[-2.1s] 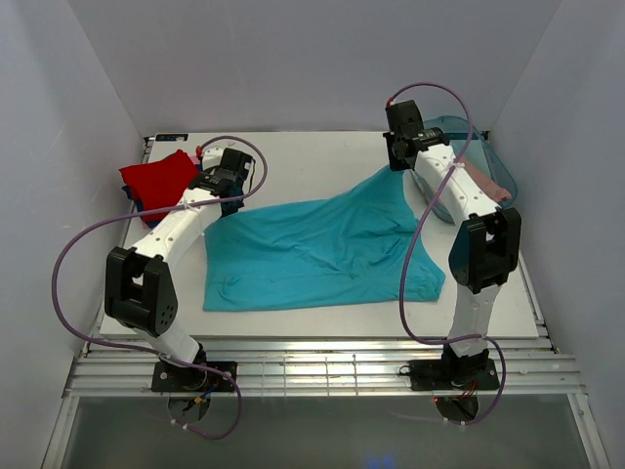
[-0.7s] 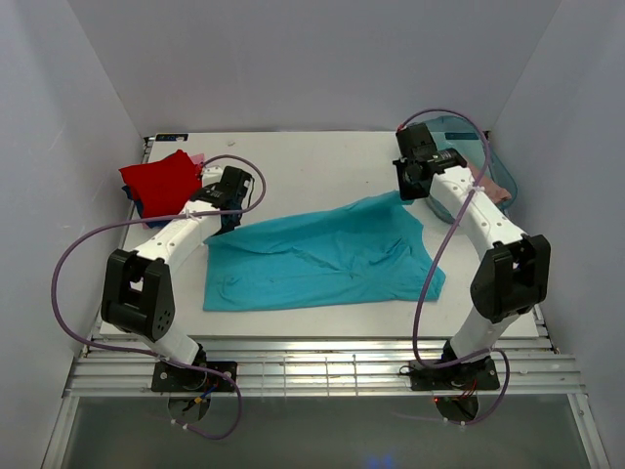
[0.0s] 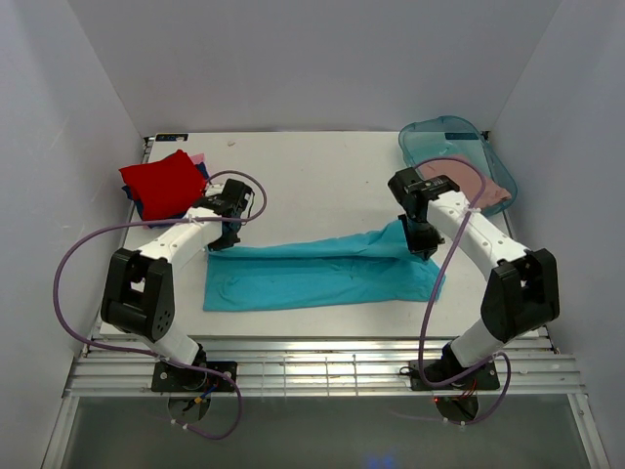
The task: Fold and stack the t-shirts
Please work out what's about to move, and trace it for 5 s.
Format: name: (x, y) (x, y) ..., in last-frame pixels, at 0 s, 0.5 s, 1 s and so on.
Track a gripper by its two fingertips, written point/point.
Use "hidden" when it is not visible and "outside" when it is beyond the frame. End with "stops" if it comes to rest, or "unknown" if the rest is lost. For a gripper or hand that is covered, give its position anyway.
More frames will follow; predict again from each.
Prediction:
robot's left gripper: (216, 248)/(216, 248) (207, 262)/(225, 259) (214, 244)/(230, 241) (218, 264)/(234, 262) (223, 274)/(224, 274) (218, 277)/(221, 276) (214, 280)/(229, 275) (221, 267)/(233, 265) (219, 276)/(231, 273) (220, 276)/(221, 275) (217, 289)/(220, 287)
robot's right gripper: (425, 257)/(426, 257) (424, 278)/(443, 274) (404, 255)/(419, 252) (395, 250)/(411, 247) (395, 250)/(410, 247) (394, 250)/(410, 247) (394, 247)/(397, 247) (393, 243)/(395, 243) (396, 249)/(398, 248) stops

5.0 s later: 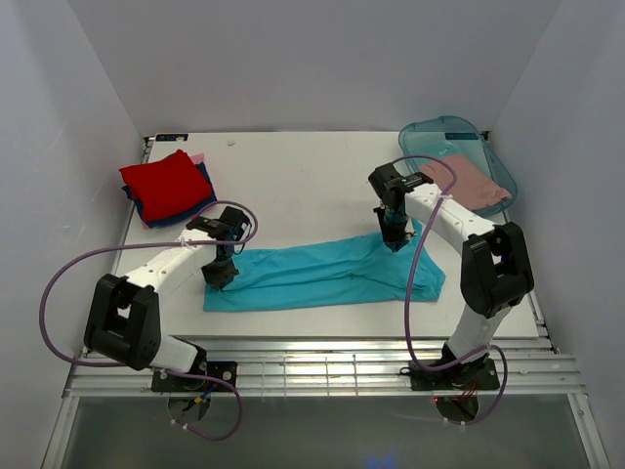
turquoise t-shirt: (327, 274) (327, 274) (327, 274) (329, 253) (331, 231) (332, 231) (332, 231) (331, 232) (330, 232) (328, 234) (327, 237)
robot's left gripper: (217, 288)/(220, 287) (220, 261)/(221, 261) (230, 280)/(230, 280) (233, 267)/(233, 267) (243, 228)/(243, 228) (247, 222)/(247, 222) (244, 229)/(244, 229) (243, 231)/(243, 231) (243, 232)/(243, 232) (242, 235)/(242, 235) (240, 236)/(240, 236)
robot's right gripper: (393, 249)/(395, 249) (394, 247)/(394, 247) (394, 246)/(395, 246) (400, 236)/(401, 235) (397, 205)/(401, 205) (378, 202)/(387, 202) (372, 221)/(382, 221) (375, 228)/(376, 228) (377, 231)/(378, 231) (370, 260)/(378, 259) (380, 219)/(380, 219)

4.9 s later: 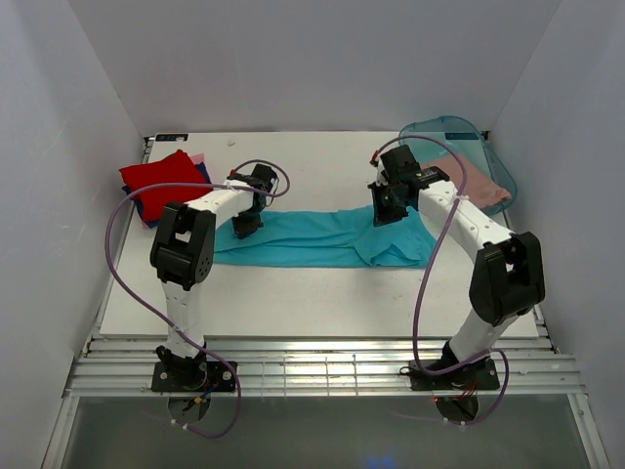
turquoise t-shirt: (327, 236) (326, 238) (318, 245) (318, 231) (317, 229) (316, 229) (316, 229) (314, 233) (310, 237) (306, 241) (308, 242)
robot's left gripper: (241, 236)/(241, 236) (238, 242)/(238, 242) (230, 261)/(230, 261) (242, 287)/(242, 287) (260, 271)/(260, 271) (234, 261)/(234, 261) (230, 248)/(230, 248) (234, 262)/(234, 262) (238, 270)/(238, 270) (251, 290)/(251, 290) (276, 308)/(276, 308)
robot's right gripper: (376, 223)/(376, 223) (388, 235)/(389, 235) (400, 239)/(400, 239) (386, 205)/(386, 205) (370, 177)/(374, 177) (363, 175)/(364, 175) (349, 205)/(350, 205) (350, 210)/(351, 210) (356, 223)/(357, 223) (354, 213)/(354, 213) (351, 202)/(352, 202)

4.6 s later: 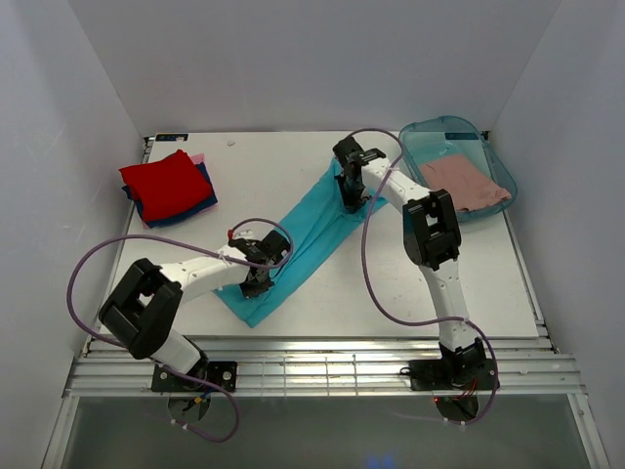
turquoise t-shirt: (303, 241) (310, 243) (317, 244) (324, 244) (330, 243) stops
robot's left gripper: (256, 294)/(256, 294) (281, 310)/(281, 310) (307, 314)/(307, 314) (329, 313)/(329, 313) (347, 300)/(347, 300) (307, 276)/(334, 270) (284, 318)/(310, 311) (293, 321)/(317, 316) (289, 328)/(313, 323) (297, 328)/(311, 325) (303, 330)/(307, 329)
robot's right gripper: (353, 210)/(353, 210) (352, 201)/(352, 201) (349, 196)/(349, 196) (346, 189)/(348, 189) (348, 176)/(354, 176) (357, 192)/(376, 189) (363, 311)/(382, 309) (352, 325)/(370, 325) (352, 329)/(370, 328) (354, 332)/(370, 331) (361, 335)/(362, 335)

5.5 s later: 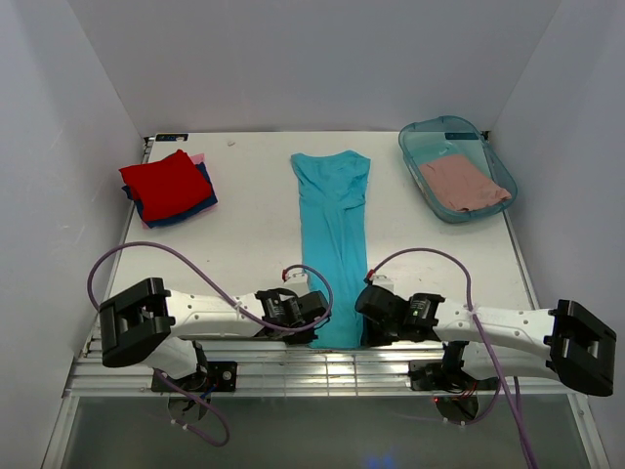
turquoise t-shirt: (332, 248) (331, 232) (330, 220) (330, 212) (329, 208) (329, 207) (329, 207) (329, 207) (330, 212) (331, 224) (330, 234)
robot's left gripper: (310, 337)/(310, 337) (312, 299)/(312, 299) (315, 252)/(315, 252) (303, 217)/(303, 217) (310, 210)/(310, 210) (284, 190)/(306, 184) (315, 222)/(315, 222) (324, 243)/(324, 243) (328, 255)/(328, 255) (332, 272)/(332, 272) (325, 285)/(329, 285)
robot's right gripper: (362, 340)/(363, 340) (351, 298)/(352, 298) (359, 255)/(360, 255) (356, 218)/(356, 218) (359, 209)/(360, 209) (355, 188)/(368, 186) (345, 204)/(345, 204) (334, 222)/(335, 222) (330, 225)/(331, 225) (328, 204)/(328, 203) (349, 223)/(367, 220)

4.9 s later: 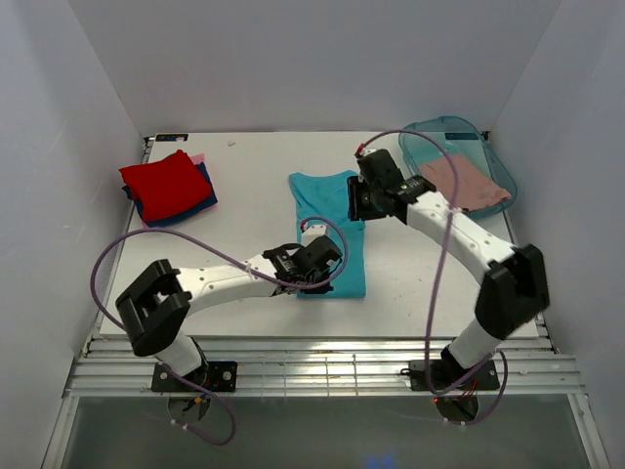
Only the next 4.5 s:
turquoise t-shirt: (330, 234) (330, 234) (330, 234) (330, 234) (330, 234) (330, 237) (326, 256) (326, 274) (323, 263) (326, 259)
robot's left gripper: (326, 286)/(327, 286) (283, 304)/(310, 299) (290, 293)/(315, 287) (289, 294)/(315, 289) (292, 294)/(317, 289) (298, 293)/(312, 291) (308, 298)/(308, 298) (309, 339)/(309, 339) (309, 293)/(309, 293) (301, 253)/(301, 253)
robot's right gripper: (349, 215)/(362, 213) (363, 299)/(383, 298) (352, 287)/(371, 287) (350, 288)/(368, 288) (351, 295)/(368, 295) (350, 293)/(365, 292) (356, 299)/(357, 299) (359, 333)/(360, 332) (347, 287)/(348, 287) (358, 255)/(360, 255)

